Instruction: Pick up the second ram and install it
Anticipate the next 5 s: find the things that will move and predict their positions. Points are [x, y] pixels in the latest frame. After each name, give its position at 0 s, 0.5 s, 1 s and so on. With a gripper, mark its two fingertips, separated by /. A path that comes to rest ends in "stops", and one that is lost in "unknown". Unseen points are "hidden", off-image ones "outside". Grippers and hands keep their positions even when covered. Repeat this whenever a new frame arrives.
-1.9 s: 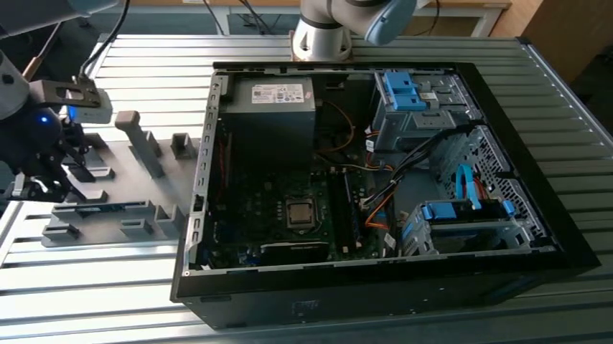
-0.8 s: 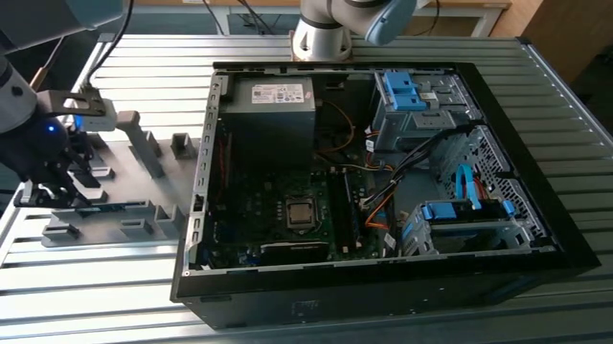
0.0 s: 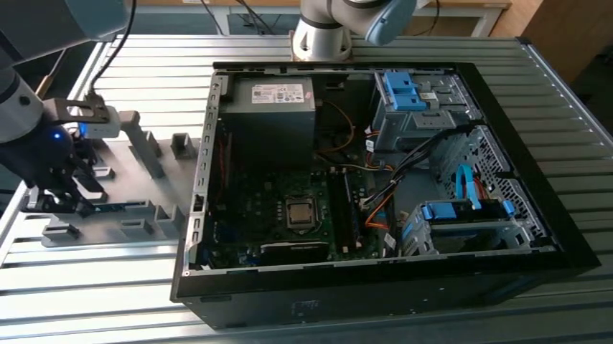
gripper: [97, 192]/[89, 210] [99, 194]/[91, 212] [100, 195]/[93, 213] [101, 198]/[95, 211] [101, 199]/[96, 213] [101, 200]/[97, 213] [101, 202]/[98, 211] stops

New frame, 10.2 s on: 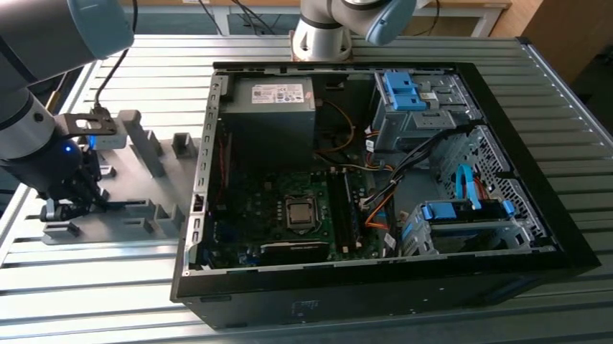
green RAM stick: [102, 207] [102, 207] [102, 208] [102, 208] [102, 208] [100, 207] [98, 205] [96, 203] [94, 201] [89, 196] [84, 191]
gripper: [102, 208]/[101, 210] [101, 208]/[101, 211] [101, 209]/[100, 212] [101, 209]/[100, 212] [101, 209]/[100, 212] [101, 209]/[100, 212] [99, 208]/[99, 210] [97, 205]/[96, 208] [93, 202]/[93, 204] [90, 199]/[89, 201] [86, 194]/[85, 197]

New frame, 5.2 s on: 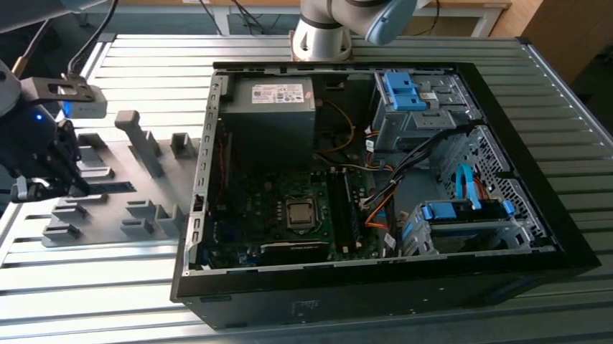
green RAM stick: [82, 189] [82, 189] [80, 187] [77, 185] [77, 184] [75, 183] [73, 181] [72, 179] [70, 177] stops
gripper: [84, 192]/[83, 195] [82, 191]/[82, 193] [81, 190]/[81, 193] [78, 187]/[77, 190] [78, 187]/[77, 190] [76, 186]/[75, 188] [74, 184]/[73, 186] [72, 182]/[71, 184] [69, 179]/[68, 181] stops

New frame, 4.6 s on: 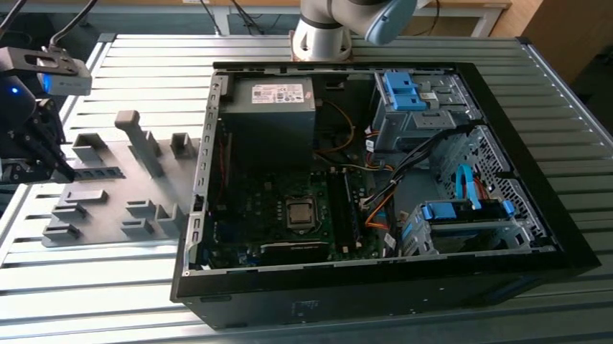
green RAM stick: [68, 175] [67, 174] [66, 173] [65, 172] [64, 171] [62, 169] [61, 167] [60, 166] stops
gripper: [69, 178]/[68, 181] [68, 178]/[67, 180] [66, 176]/[65, 179] [65, 175]/[64, 177] [65, 175]/[64, 177] [64, 173]/[63, 176] [62, 172]/[61, 174] [60, 169]/[59, 172] stops

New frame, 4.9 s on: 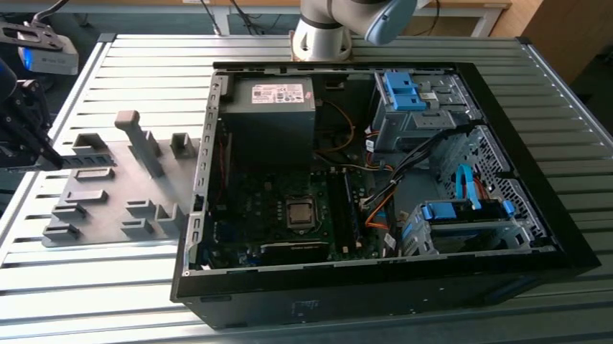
green RAM stick: [57, 162] [56, 162] [55, 161] [54, 160] [53, 158] [53, 158] [52, 157] [50, 155] stops
gripper: [57, 166]/[56, 169] [56, 166]/[55, 168] [55, 165]/[54, 168] [54, 164]/[53, 167] [53, 163]/[52, 166] [53, 162]/[52, 165] [52, 161]/[50, 164] [50, 160]/[49, 163] [49, 158]/[48, 161] stops

